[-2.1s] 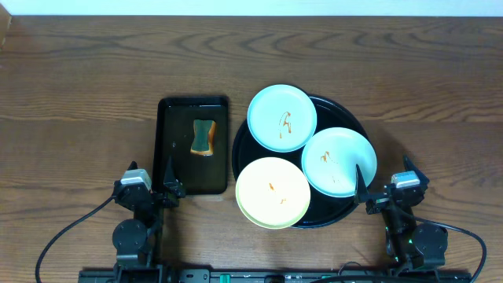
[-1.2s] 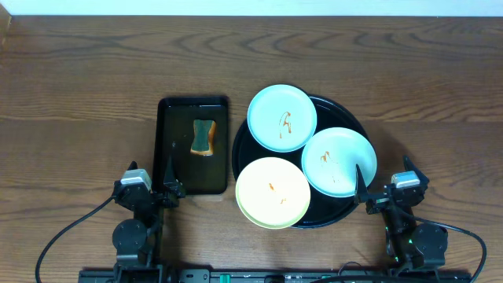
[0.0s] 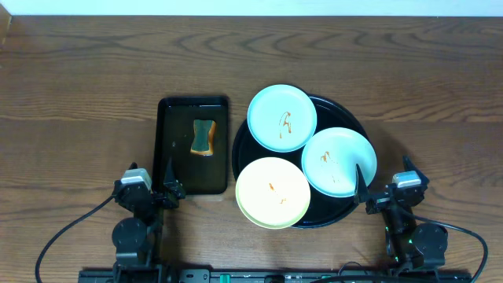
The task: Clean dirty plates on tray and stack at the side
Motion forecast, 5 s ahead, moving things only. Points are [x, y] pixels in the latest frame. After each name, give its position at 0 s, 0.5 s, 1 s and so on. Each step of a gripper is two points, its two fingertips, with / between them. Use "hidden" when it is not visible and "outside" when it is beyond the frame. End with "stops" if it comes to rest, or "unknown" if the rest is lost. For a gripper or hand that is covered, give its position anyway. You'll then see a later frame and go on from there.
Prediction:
green and orange sponge: [204, 138] [204, 138] [204, 138] [204, 138] [204, 138] [204, 138] [204, 124] [204, 134] stops
robot's left gripper: [133, 168]/[168, 162] [132, 160]/[167, 154] [131, 132]/[167, 127] [138, 138]/[173, 133] [168, 114]/[198, 112] [198, 138]/[207, 139] [197, 123]/[199, 123] [194, 139]/[205, 139] [199, 140]/[201, 140] [198, 134]/[199, 134] [194, 134]/[195, 134]
robot's right gripper: [358, 165]/[402, 157] [358, 164]/[399, 161] [361, 142]/[403, 141] [354, 141]/[394, 136] [352, 141]/[392, 135] [352, 141]/[392, 135] [354, 141]/[394, 135] [356, 142]/[396, 137] [356, 143]/[396, 138] [366, 145]/[408, 143] [366, 159]/[388, 163]

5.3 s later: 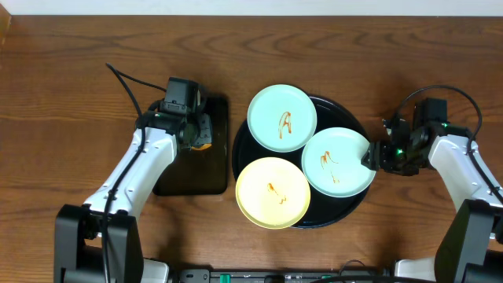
green and orange sponge: [201, 134] [201, 134] [201, 134] [201, 134] [201, 134] [230, 135] [278, 142] [327, 150] [348, 183] [326, 163] [350, 182]
robot's left gripper: [194, 134]/[195, 134] [194, 134]/[195, 134] [194, 134]/[195, 134] [194, 134]/[195, 134] [194, 134]/[195, 134] [218, 124]/[220, 124] [265, 116]/[266, 116] [324, 145]/[326, 145] [345, 183]/[346, 184] [319, 154]/[321, 155] [347, 176]/[348, 177]
robot's right gripper: [363, 162]/[383, 165] [363, 165]/[382, 168] [368, 169]/[375, 171] [370, 169]/[375, 170] stops

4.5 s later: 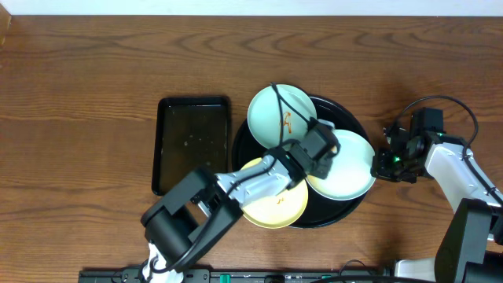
green and orange sponge: [325, 161] [352, 184] [353, 185] [337, 172] [348, 165] hidden [327, 156] [249, 131] [208, 129] [206, 132] [205, 133]
light blue plate: [340, 165] [340, 167] [340, 169] [340, 171] [340, 171] [339, 171] [339, 171] [341, 159] [347, 149] [337, 154] [335, 152]
robot's left gripper: [317, 152]/[319, 153] [350, 180]/[351, 181] [344, 165]/[345, 165] [319, 160]/[321, 161] [341, 153]/[342, 154] [324, 152]/[325, 153] [318, 154]/[320, 155] [242, 131]/[244, 131] [202, 130]/[204, 130] [199, 134]/[201, 133] [199, 134]/[201, 134]
robot's right gripper: [373, 171]/[373, 171] [373, 171]/[373, 171] [373, 172]/[373, 172] [372, 173]/[372, 173] [372, 173]/[372, 173] [372, 174]/[372, 174] [372, 174]/[372, 174] [377, 160]/[377, 160] [383, 147]/[383, 147] [372, 154]/[372, 154] [368, 156]/[368, 156]

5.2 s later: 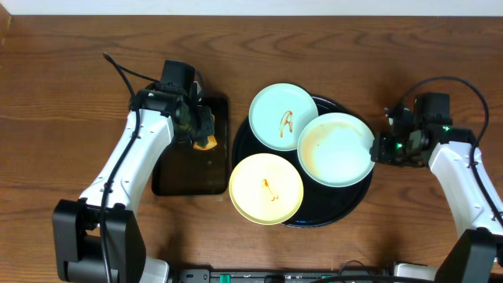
green and orange sponge: [205, 133] [205, 133] [205, 133] [205, 133] [205, 133] [205, 133] [205, 133] [205, 133] [204, 133] [201, 143] [198, 155]
light blue plate: [336, 150] [342, 146] [347, 142] [346, 136] [346, 130] [372, 120] [420, 120] [426, 133] [416, 134] stops
robot's left gripper: [199, 134]/[201, 134] [199, 134]/[201, 134] [199, 134]/[201, 134] [199, 134]/[201, 134] [199, 134]/[201, 134] [199, 134]/[201, 134] [199, 134]/[201, 134] [199, 134]/[201, 134] [199, 134]/[201, 134] [192, 140]/[193, 140] [192, 160]/[193, 160]
robot's right gripper: [372, 151]/[372, 151] [383, 141]/[383, 141] [380, 131]/[380, 131] [360, 117]/[360, 117] [361, 110]/[361, 110] [407, 111]/[407, 111] [471, 139]/[471, 139] [452, 148]/[458, 152] [387, 140]/[401, 147] [314, 186]/[327, 184] [296, 201]/[304, 200]

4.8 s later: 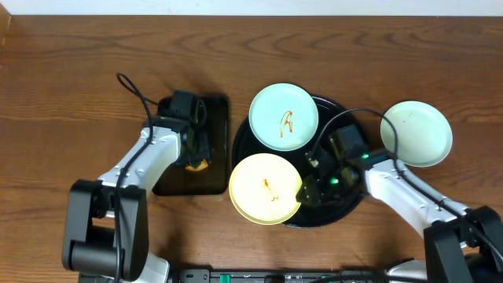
green and orange sponge: [197, 155] [200, 156] [201, 148] [201, 150] [211, 139] [270, 146] [309, 169] [290, 166] [255, 149] [219, 139] [211, 141]
yellow plate: [266, 189] [266, 190] [274, 200] [272, 205] [289, 187] [299, 180] [301, 183] [300, 184] [300, 184] [291, 185] [309, 169]
robot's left gripper: [191, 156]/[193, 156] [195, 156]/[196, 156] [195, 148]/[197, 148] [196, 151]/[197, 151] [207, 140]/[208, 140] [285, 150]/[287, 151] [313, 173]/[315, 174] [276, 164]/[277, 164] [243, 143]/[245, 143] [202, 133]/[204, 133] [212, 148]/[213, 148]
robot's right gripper: [298, 198]/[310, 196] [301, 197]/[301, 197] [298, 197]/[309, 197] [304, 202]/[304, 202] [324, 181]/[324, 181] [335, 177]/[335, 177] [337, 182]/[337, 182] [337, 182]/[337, 182] [328, 183]/[335, 183] [322, 187]/[322, 187] [335, 161]/[335, 161]

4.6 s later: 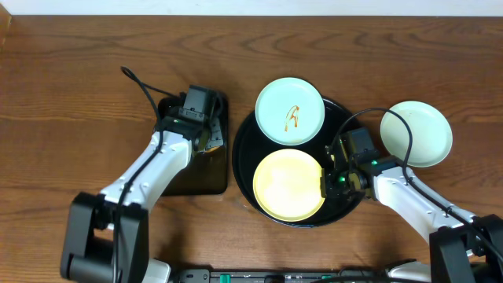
green and orange sponge: [211, 137] [211, 142] [211, 147] [214, 141] [217, 135] [218, 136] [216, 143] [215, 147] stops
yellow plate: [289, 185] [314, 165] [340, 146] [346, 138] [353, 130] [354, 127] [385, 119] [412, 118] [427, 128] [417, 133] [417, 133]
robot's left gripper: [202, 136]/[203, 136] [211, 148]/[212, 148] [204, 148]/[205, 148] [221, 149]/[222, 149] [214, 140]/[216, 140] [210, 138]/[212, 138] [210, 147]/[211, 147] stops
robot's right gripper: [323, 187]/[323, 187] [343, 157]/[343, 157] [376, 144]/[376, 144] [377, 129]/[377, 129] [388, 123]/[388, 123] [386, 119]/[386, 119] [419, 119]/[419, 119] [457, 135]/[457, 135] [458, 147]/[459, 148] [423, 137]/[436, 146] [356, 116]/[392, 110]

